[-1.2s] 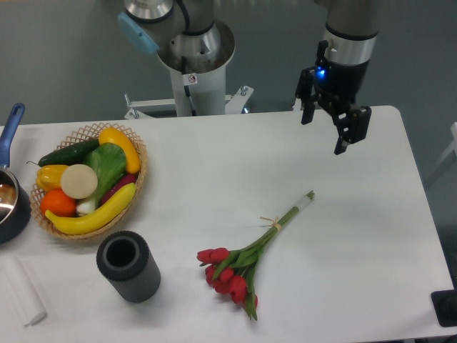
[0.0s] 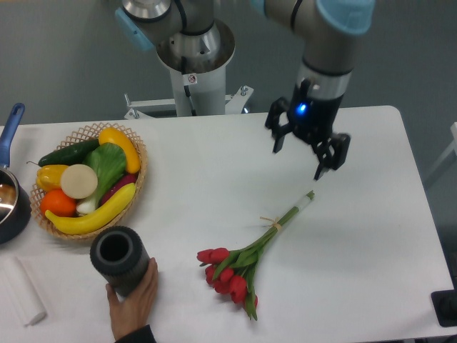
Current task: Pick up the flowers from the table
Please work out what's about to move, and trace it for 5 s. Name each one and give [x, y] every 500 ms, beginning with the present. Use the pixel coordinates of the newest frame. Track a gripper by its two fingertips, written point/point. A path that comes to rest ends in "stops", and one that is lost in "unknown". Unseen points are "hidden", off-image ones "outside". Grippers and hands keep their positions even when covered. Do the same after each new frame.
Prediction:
bouquet of red tulips: [248, 259] [248, 259] [248, 259] [248, 259] [248, 259] [246, 258] [249, 255] [257, 252] [249, 241] [241, 225] [239, 211]
gripper: [316, 178]/[277, 154] [286, 223]/[247, 201] [277, 249]/[241, 227] [278, 259]/[246, 235] [274, 262]/[244, 239] [261, 259]/[238, 240] [255, 256]/[248, 251] [267, 252]/[262, 249] [266, 240]/[259, 236] [247, 232]/[240, 228] [246, 223]/[239, 218]

